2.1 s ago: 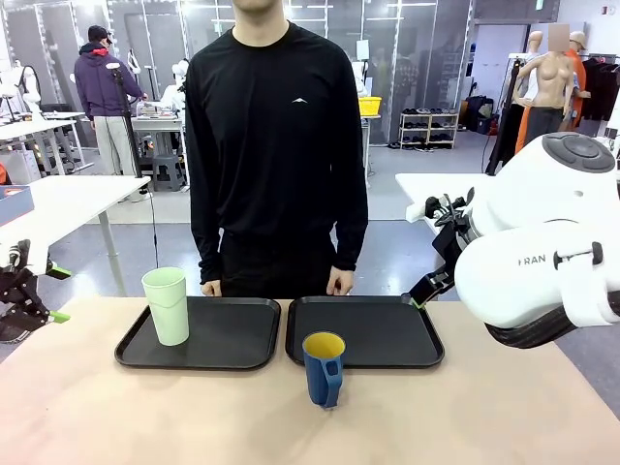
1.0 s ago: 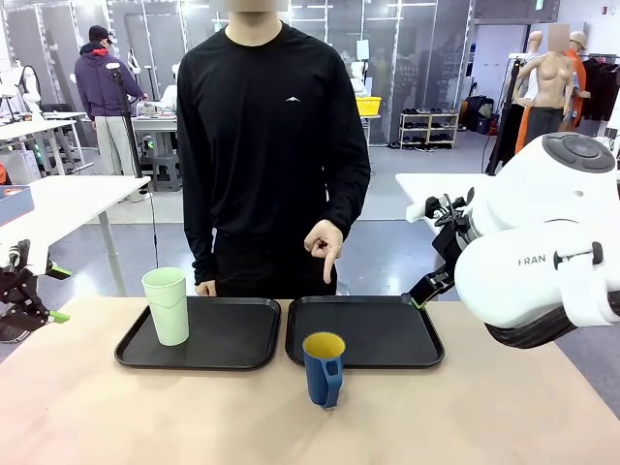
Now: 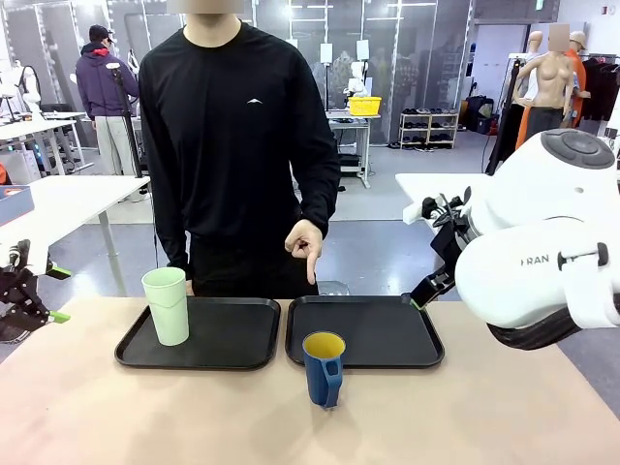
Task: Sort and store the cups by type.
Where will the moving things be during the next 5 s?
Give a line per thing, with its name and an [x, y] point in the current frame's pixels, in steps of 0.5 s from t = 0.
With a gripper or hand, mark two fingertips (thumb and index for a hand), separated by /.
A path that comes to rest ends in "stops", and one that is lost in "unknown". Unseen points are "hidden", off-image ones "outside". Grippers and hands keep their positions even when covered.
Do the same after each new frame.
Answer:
hand on the left: [192, 296]/[185, 304] [201, 298]/[195, 305] [205, 298]/[199, 305] [209, 297]/[202, 305] stops
hand on the right: [289, 250]/[312, 283] [294, 253]/[316, 288] [297, 252]/[316, 287] [298, 251]/[317, 286] [298, 252]/[316, 288] [299, 255]/[317, 290] [300, 256]/[318, 292] stops
robot's right gripper: [454, 282]/[418, 303] [465, 274]/[437, 307] [464, 273]/[438, 308] [436, 289]/[431, 331] [435, 293]/[433, 334] [421, 296]/[421, 336] [403, 312]/[406, 352] [389, 317]/[390, 355] [384, 328]/[385, 364] [384, 329]/[385, 365] [374, 336]/[380, 371]

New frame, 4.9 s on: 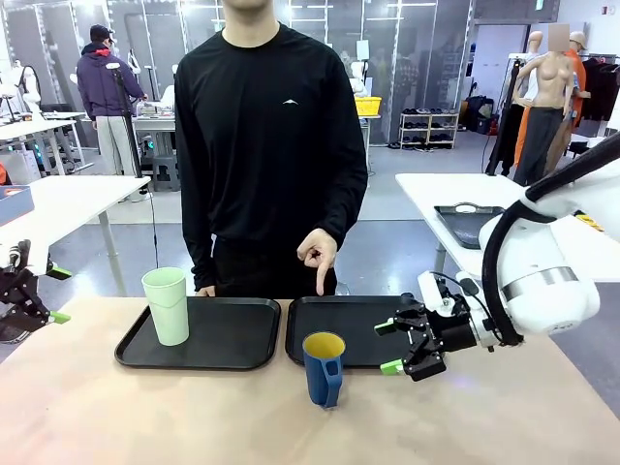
robot's right gripper: [376, 334]/[381, 369] [366, 317]/[373, 349] [353, 330]/[362, 363] [356, 327]/[366, 359] [353, 340]/[366, 373] [337, 348]/[353, 381] [329, 351]/[346, 384] [321, 351]/[336, 384] [315, 349]/[330, 382] [309, 354]/[325, 387] [302, 356]/[315, 384]

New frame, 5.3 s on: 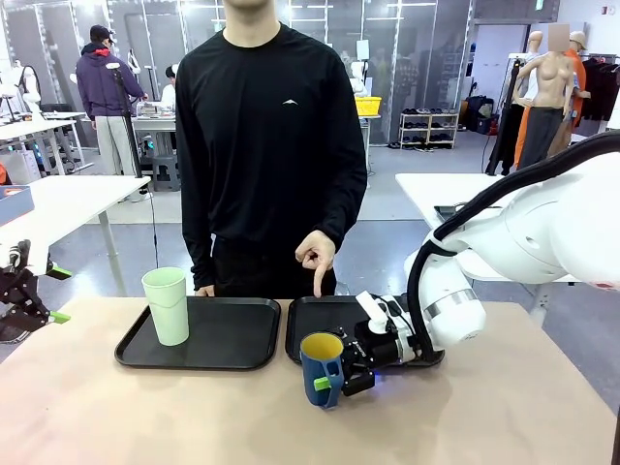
blue mug with yellow interior: [322, 368] [323, 363] [339, 325] [354, 296] [361, 295] [368, 309] stops
hand on the right: [299, 260]/[318, 296] [299, 260]/[318, 296] [292, 249]/[301, 266] [325, 283]/[332, 290] [335, 293]/[341, 296] stops
robot's right gripper: [299, 361]/[309, 382] [300, 356]/[313, 382] [315, 316]/[326, 343] [334, 285]/[342, 310] [342, 284]/[348, 306] [352, 298]/[356, 317] [353, 304]/[356, 322] [357, 301]/[361, 324] [360, 301]/[363, 325] [370, 301]/[374, 325] [391, 298]/[395, 321]

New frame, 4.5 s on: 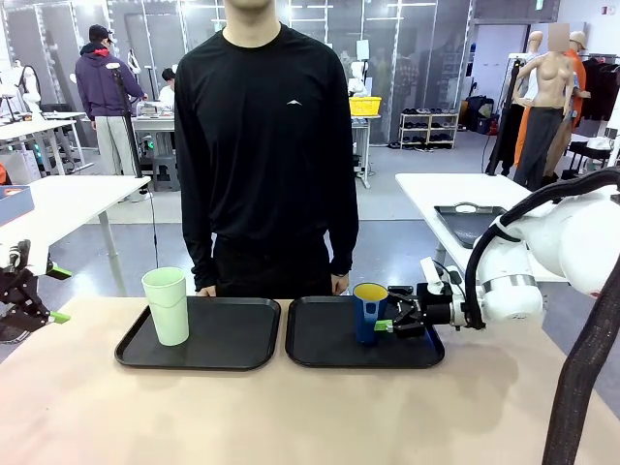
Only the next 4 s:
robot's right gripper: [370, 301]/[374, 325] [391, 298]/[395, 321] [403, 297]/[406, 320] stops

